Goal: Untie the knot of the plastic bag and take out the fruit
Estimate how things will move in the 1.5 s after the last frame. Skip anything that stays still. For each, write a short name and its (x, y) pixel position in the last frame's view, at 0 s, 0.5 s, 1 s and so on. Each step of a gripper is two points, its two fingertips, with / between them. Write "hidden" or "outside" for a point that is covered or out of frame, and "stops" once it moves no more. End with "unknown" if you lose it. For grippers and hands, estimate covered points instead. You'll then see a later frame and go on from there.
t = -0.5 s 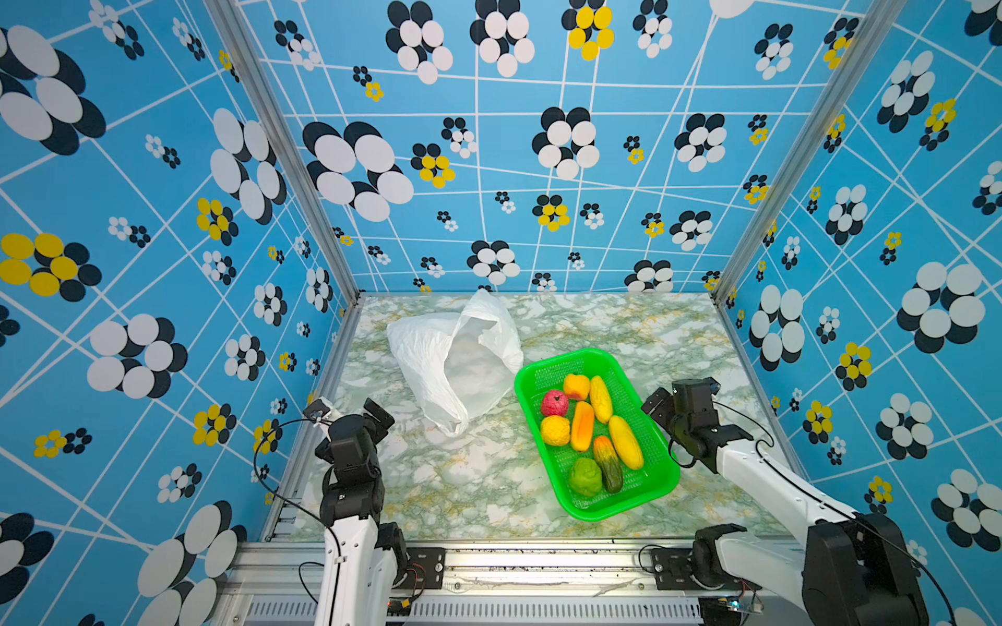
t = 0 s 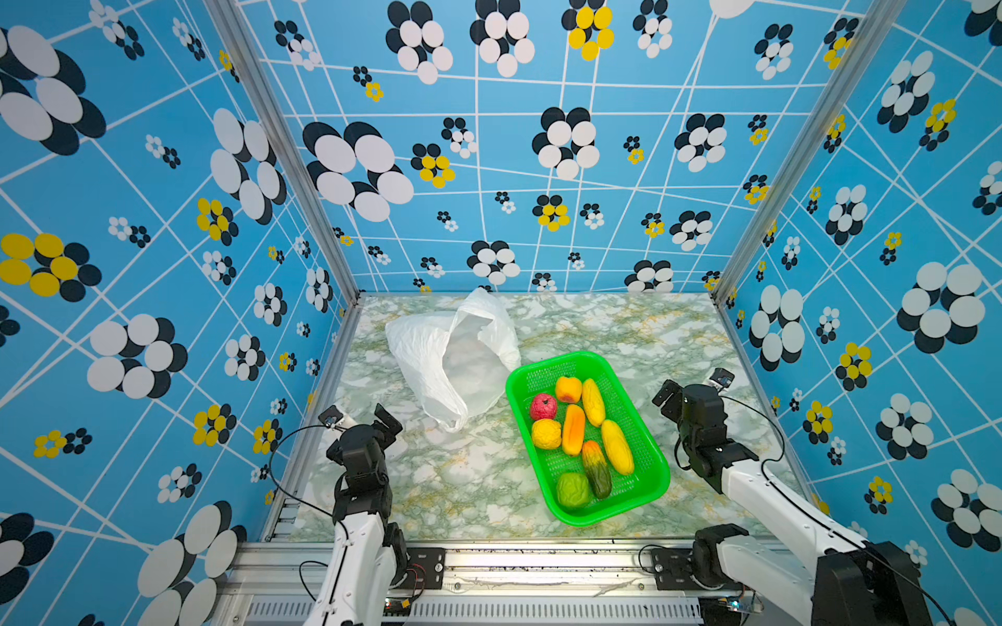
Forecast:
robot's left gripper: (342, 428)/(377, 403) (371, 385)/(410, 374) (392, 374)/(429, 372) (395, 373)/(432, 372)
robot's right gripper: (666, 382)/(702, 404) (677, 386)/(716, 400) (666, 375)/(704, 384) (656, 373)/(694, 378)

